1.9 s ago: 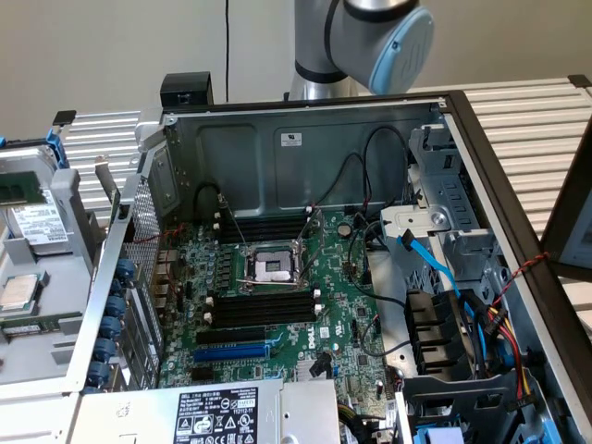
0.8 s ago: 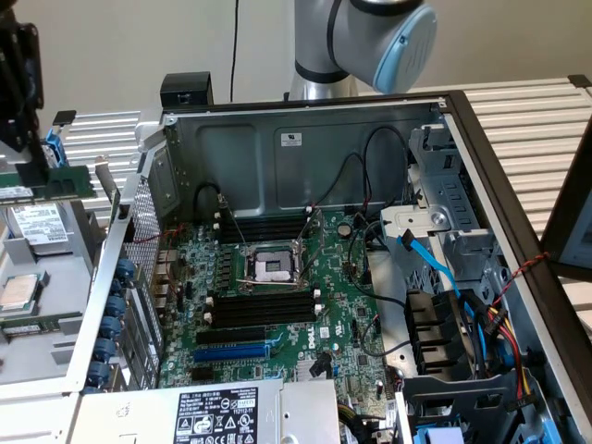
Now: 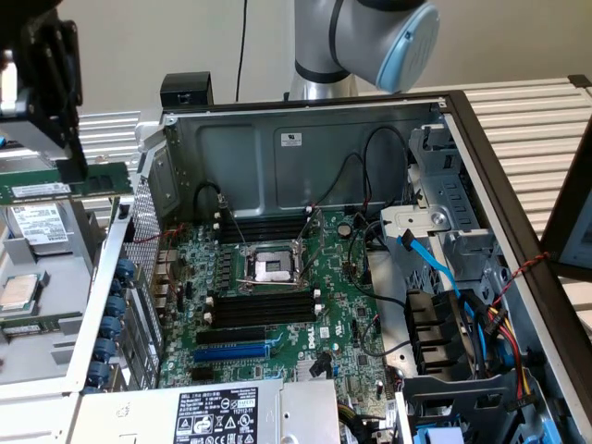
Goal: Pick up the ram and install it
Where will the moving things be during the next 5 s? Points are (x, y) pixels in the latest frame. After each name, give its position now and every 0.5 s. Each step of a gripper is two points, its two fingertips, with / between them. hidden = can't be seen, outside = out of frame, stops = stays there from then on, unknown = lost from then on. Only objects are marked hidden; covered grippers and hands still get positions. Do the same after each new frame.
green RAM stick: (61, 184) (84, 182) (107, 180) (130, 178) (154, 176) (177, 173) (200, 171) (223, 169) (245, 168) (260, 169) (261, 174)
black robot gripper: (72, 183)/(75, 179) (96, 181)/(99, 177) (120, 179)/(123, 175) (145, 176)/(147, 172) (168, 174)/(170, 170) (192, 172)/(194, 168) (216, 170)/(217, 166) (240, 167)/(240, 164) (262, 166)/(263, 162) (276, 167)/(277, 163) (277, 172)/(278, 168)

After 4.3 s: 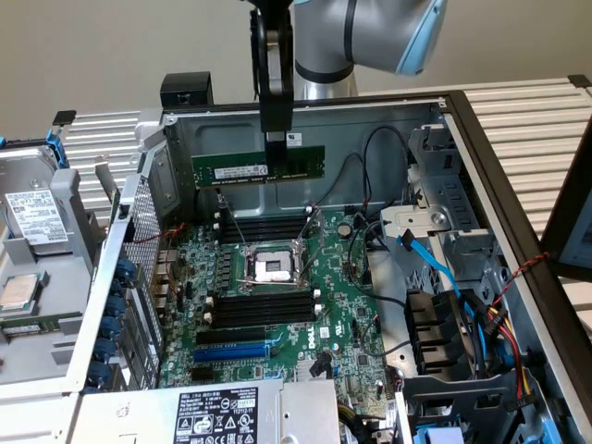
green RAM stick: (259, 166) (260, 172) (262, 177) (263, 182) (264, 187) (266, 195) (268, 203) (270, 208) (270, 213) (271, 219) (271, 228)
black robot gripper: (276, 165)/(277, 161) (277, 170)/(278, 166) (278, 175)/(279, 172) (280, 180)/(280, 177) (281, 186)/(281, 182) (282, 195)/(282, 191) (284, 204)/(284, 200) (285, 209)/(285, 205) (286, 214)/(286, 210) (286, 219)/(286, 215) (286, 228)/(286, 224)

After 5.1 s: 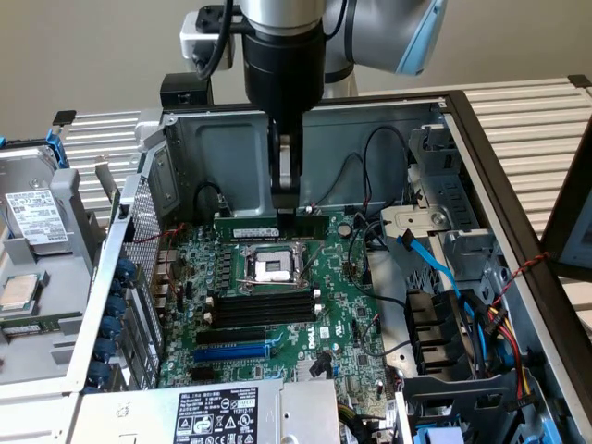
green RAM stick: (271, 229) (271, 237) (269, 244) (265, 251) (262, 259) (261, 267) (262, 273) (263, 281) (264, 289) (263, 295) (263, 296)
black robot gripper: (286, 229)/(286, 226) (286, 237)/(286, 234) (284, 245)/(284, 242) (279, 252)/(279, 249) (275, 260)/(275, 256) (274, 268)/(274, 264) (275, 274)/(275, 270) (276, 281)/(276, 277) (277, 289)/(277, 285) (276, 295)/(276, 291) (275, 296)/(275, 292)

